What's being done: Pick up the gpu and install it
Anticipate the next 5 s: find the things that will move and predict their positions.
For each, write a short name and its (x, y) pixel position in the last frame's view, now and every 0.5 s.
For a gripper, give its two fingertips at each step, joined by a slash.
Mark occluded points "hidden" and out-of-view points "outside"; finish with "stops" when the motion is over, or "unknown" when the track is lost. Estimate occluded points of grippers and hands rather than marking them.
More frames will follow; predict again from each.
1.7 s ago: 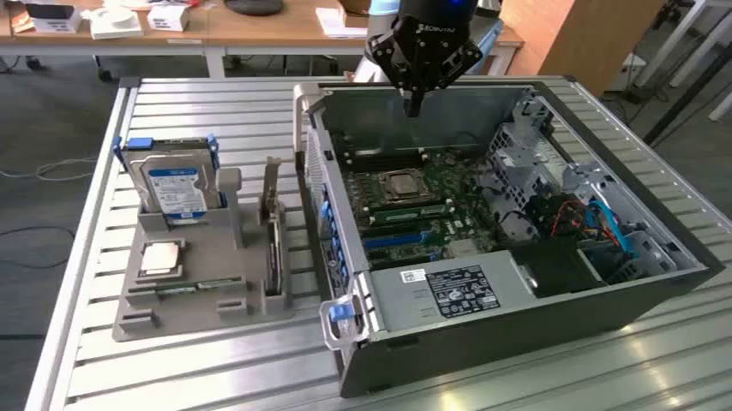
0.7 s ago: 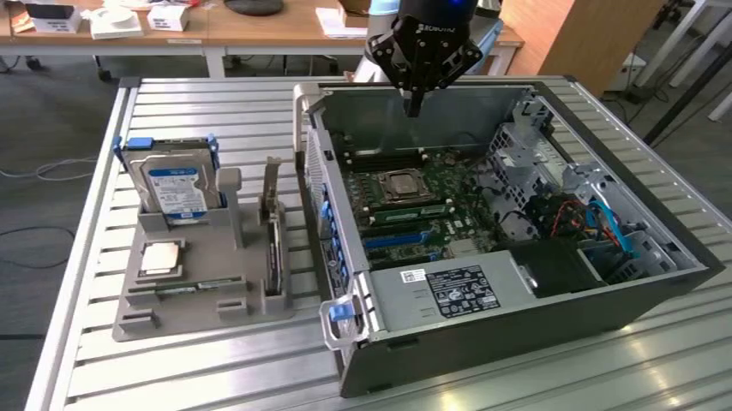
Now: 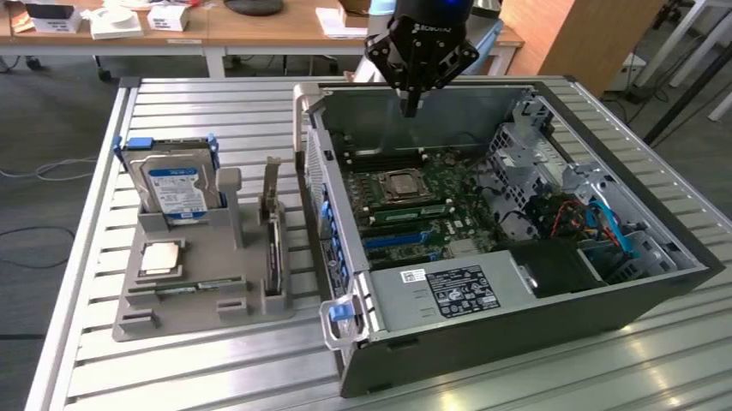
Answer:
robot gripper: (406, 115)/(413, 115) (395, 116)/(402, 116) (385, 117)/(392, 117) (374, 118)/(381, 118) (365, 118)/(371, 118) (353, 118)/(360, 118) (342, 119)/(349, 119) (329, 120)/(336, 120) (316, 121)/(323, 121) (304, 122)/(311, 122) (293, 122)/(301, 122)

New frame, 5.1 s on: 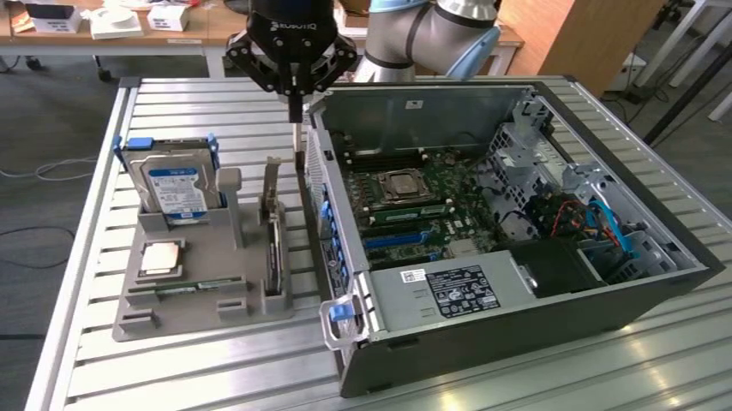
robot gripper: (292, 122)/(300, 122) (280, 122)/(288, 122) (270, 123)/(277, 123) (265, 127)/(272, 127) (264, 132)/(271, 132) (263, 137)/(271, 137) (262, 143)/(270, 143) stops

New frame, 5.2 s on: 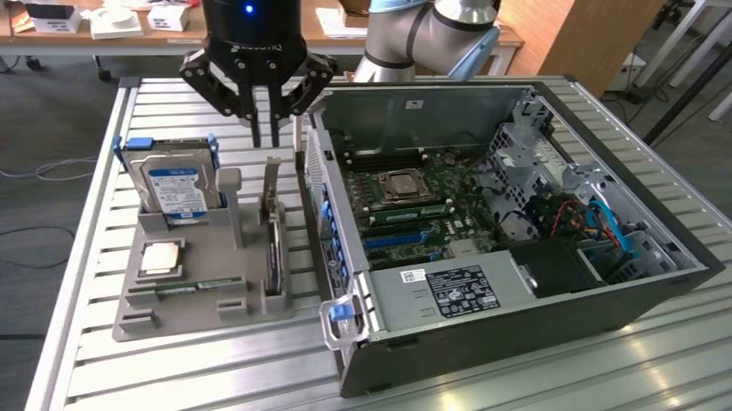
robot gripper: (257, 146)/(276, 146) (252, 146)/(281, 145) (249, 148)/(284, 147) (250, 153)/(284, 152) (251, 159)/(284, 158) (252, 165)/(284, 164) (252, 171)/(284, 170) (253, 177)/(284, 176) (254, 183)/(285, 182) (254, 188)/(285, 187) (254, 193)/(286, 192)

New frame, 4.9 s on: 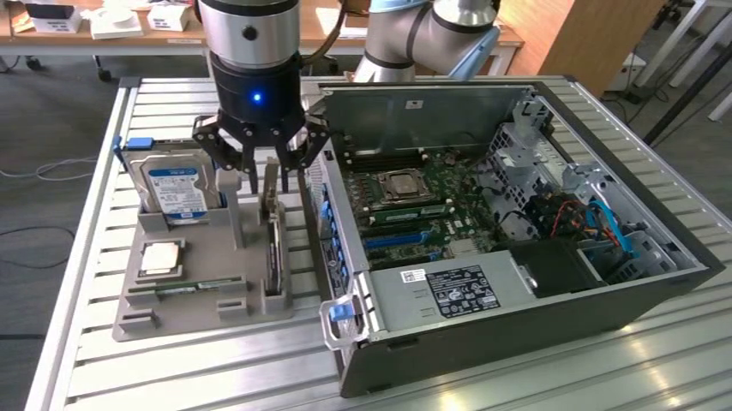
robot gripper: (254, 193)/(286, 192) (254, 195)/(286, 193) (255, 199)/(286, 198) (255, 205)/(287, 204) (255, 210)/(288, 208) (256, 213)/(288, 211) (257, 218)/(288, 215) (257, 222)/(288, 220) (258, 227)/(288, 225) (258, 231)/(288, 229) (258, 235)/(288, 234)

